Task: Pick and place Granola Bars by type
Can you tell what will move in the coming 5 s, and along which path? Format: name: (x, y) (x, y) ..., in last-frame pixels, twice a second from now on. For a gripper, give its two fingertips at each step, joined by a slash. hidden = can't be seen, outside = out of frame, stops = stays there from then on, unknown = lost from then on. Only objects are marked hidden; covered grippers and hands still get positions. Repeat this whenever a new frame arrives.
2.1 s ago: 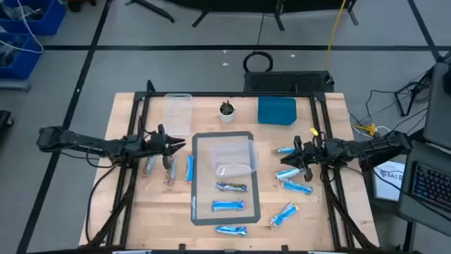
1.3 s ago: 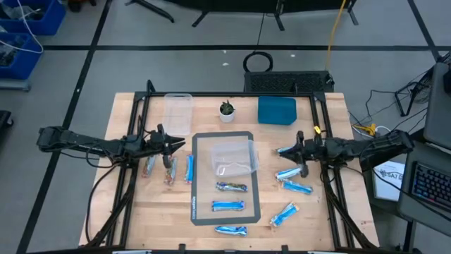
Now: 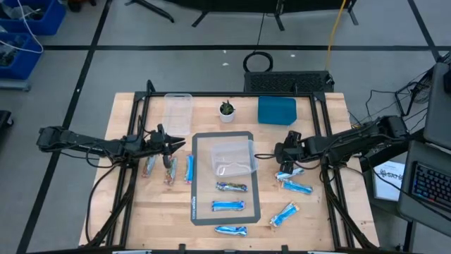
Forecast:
blue-wrapped granola bar: hidden hidden hidden hidden hidden hidden (274, 143) (274, 122) (279, 104) stops
robot's right gripper: (280, 155)/(283, 145) (283, 152)/(286, 143) (283, 152)/(286, 143) (282, 155)/(285, 147) (283, 153)/(284, 149) (280, 151)/(281, 150) (273, 145)/(273, 145) (273, 119)/(273, 118) (280, 98)/(280, 98) (280, 103)/(280, 103) (282, 103)/(282, 103)

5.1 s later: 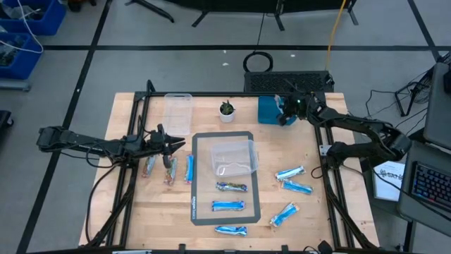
blue-wrapped granola bar: (280, 105) (280, 106) (277, 109) (270, 111) stops
robot's right gripper: (281, 104)/(281, 104) (281, 104)/(281, 104) (280, 105)/(282, 103) (267, 117)/(268, 115) (254, 145)/(254, 143) (263, 162)/(263, 159) (283, 156)/(283, 154) (289, 165)/(289, 163) (292, 176)/(292, 172) (293, 176)/(295, 168) (294, 175)/(296, 167)

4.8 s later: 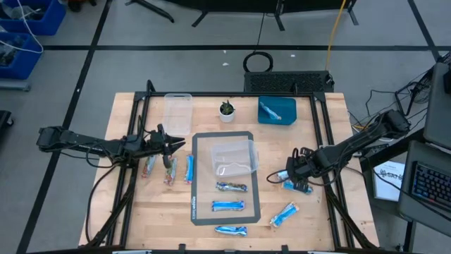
blue and white granola bar: (290, 173) (291, 171) (291, 170) (291, 170) (290, 167) (290, 166) (288, 164) (287, 162) (286, 160) (286, 159) (286, 157)
robot's right gripper: (295, 176)/(297, 168) (293, 173)/(295, 166) (292, 171)/(293, 168) (291, 169)/(291, 168) (291, 167)/(291, 167) (290, 166)/(290, 165) (288, 160)/(288, 159) (287, 159)/(287, 159) (286, 160)/(286, 160) (288, 158)/(288, 157) (289, 157)/(289, 157)

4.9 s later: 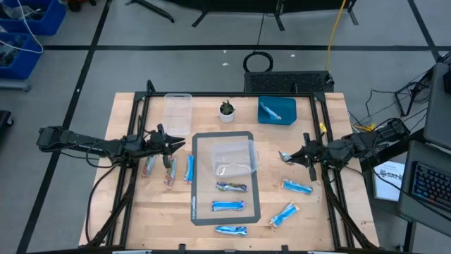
blue and white granola bar: (286, 158) (285, 151) (284, 140) (285, 127) (288, 116) (286, 110) (284, 104) (280, 103) (280, 105) (280, 104) (278, 111)
robot's right gripper: (289, 158)/(289, 158) (287, 150)/(287, 150) (286, 140)/(287, 140) (287, 127)/(287, 127) (290, 116)/(290, 115) (287, 111)/(287, 111) (286, 104)/(286, 104) (283, 104)/(283, 104) stops

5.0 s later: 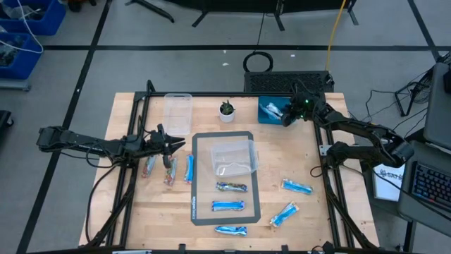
bright blue granola bar: (297, 187) (297, 187) (297, 187) (297, 187) (297, 187) (297, 187) (296, 188) (296, 189) (288, 187) (268, 181) (267, 181)
robot's right gripper: (281, 107)/(285, 104) (270, 127)/(270, 124) (261, 164)/(259, 160) (270, 170)/(268, 165) (290, 171)/(290, 169) (298, 185)/(299, 184) (299, 189)/(299, 188) (298, 189)/(298, 189) (295, 186)/(295, 186) (282, 178)/(282, 178) (281, 181)/(281, 178)

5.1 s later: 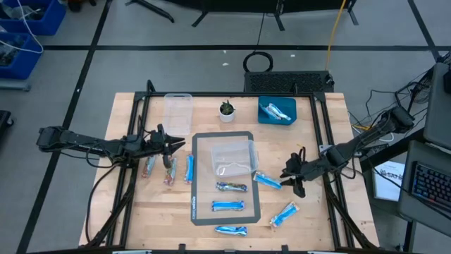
bright blue granola bar: (267, 181) (267, 181) (267, 180) (268, 183) (269, 179) (271, 161) (272, 135) (277, 111) (279, 104) (276, 107) (274, 109)
robot's right gripper: (281, 182)/(281, 177) (277, 186)/(277, 179) (275, 187)/(276, 181) (276, 184)/(276, 184) (275, 181)/(275, 181) (280, 159)/(280, 159) (279, 136)/(279, 136) (285, 111)/(285, 111) (288, 105)/(288, 105) (283, 110)/(283, 110) (280, 113)/(280, 113)

